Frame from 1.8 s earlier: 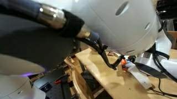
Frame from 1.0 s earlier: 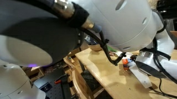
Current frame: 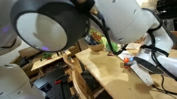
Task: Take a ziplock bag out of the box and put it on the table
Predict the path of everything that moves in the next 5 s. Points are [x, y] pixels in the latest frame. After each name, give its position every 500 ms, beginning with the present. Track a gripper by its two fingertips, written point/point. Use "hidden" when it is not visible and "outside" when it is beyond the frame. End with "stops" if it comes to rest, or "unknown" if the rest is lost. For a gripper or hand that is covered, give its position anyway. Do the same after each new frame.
orange and blue ziplock box: [140, 63] [140, 63] [140, 63] [139, 64] [140, 64] [149, 64] [149, 87] [160, 84] [161, 61] [149, 60] [138, 62]
clear ziplock bag: hidden hidden hidden hidden hidden [148, 59] [154, 82] [167, 79] [166, 52] [150, 54] [139, 57]
gripper: [140, 66]/[134, 60] [140, 65]/[137, 62] [139, 63]/[139, 63] [138, 62]/[138, 61] [134, 60]/[134, 60] [141, 54]/[141, 54] [149, 77]/[149, 77] [162, 74]/[161, 74] [163, 44]/[163, 44] [142, 49]/[142, 49] [138, 51]/[138, 51]

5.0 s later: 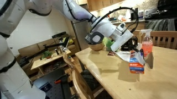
orange and blue ziplock box: [138, 62] [129, 46] [132, 45] [144, 57] [160, 57] [142, 55] [142, 56] [157, 63] [162, 71] [151, 71] [147, 66]
clear ziplock bag: [139, 57] [130, 42] [133, 40] [145, 51] [161, 50] [143, 49] [142, 50] [159, 56] [164, 63] [152, 66] [148, 60]
gripper: [138, 51]/[138, 51] [127, 36]/[127, 36] [131, 37]/[130, 37] [143, 46]/[143, 46] [163, 45]/[162, 45] [139, 44]/[139, 44] [135, 44]/[135, 44] [170, 45]/[170, 45] [159, 53]/[159, 53] [151, 56]/[150, 56] [144, 28]/[144, 28]

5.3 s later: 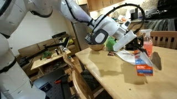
orange and blue ziplock box: [144, 63] [149, 65] [147, 59] [145, 57] [137, 55] [138, 40] [140, 47] [146, 63] [144, 35] [137, 38] [144, 66]
clear ziplock bag: [145, 58] [149, 59] [148, 52] [147, 50] [140, 49] [138, 33] [143, 40] [146, 56] [143, 26] [139, 30] [145, 58]
gripper: [144, 52]/[144, 52] [147, 56]/[147, 56] [141, 24]/[141, 24] [142, 42]/[142, 42] [137, 41]/[137, 41] [135, 24]/[135, 24] [139, 32]/[139, 32] [144, 49]/[144, 49] [140, 18]/[140, 19] [135, 21]/[134, 21] [142, 50]/[142, 50]

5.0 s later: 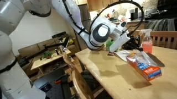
orange and blue ziplock box: [144, 66] [145, 65] [144, 69] [147, 66] [146, 66] [141, 73] [140, 74] [140, 75] [140, 76] [144, 78] [152, 80]
clear ziplock bag: [145, 58] [145, 58] [145, 62] [147, 59] [146, 60] [143, 68] [145, 70] [145, 71] [144, 71] [146, 67] [150, 60]
gripper: [142, 50]/[142, 50] [143, 49]/[143, 50] [143, 52]/[143, 52] [143, 53]/[143, 53] [141, 39]/[141, 39] [143, 63]/[143, 63] [147, 67]/[147, 67] [147, 63]/[147, 63] [146, 63]/[146, 63] [150, 61]/[150, 61] [150, 51]/[150, 51]

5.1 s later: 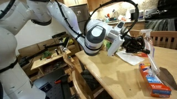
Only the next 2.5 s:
clear ziplock bag: [151, 58] [143, 67] [133, 65] [132, 65] [131, 65] [130, 65]
gripper: [149, 52]/[149, 52] [136, 62]/[136, 62] [125, 64]/[125, 64] [126, 68]/[123, 69] [131, 62]/[124, 68] [133, 47]/[125, 56]

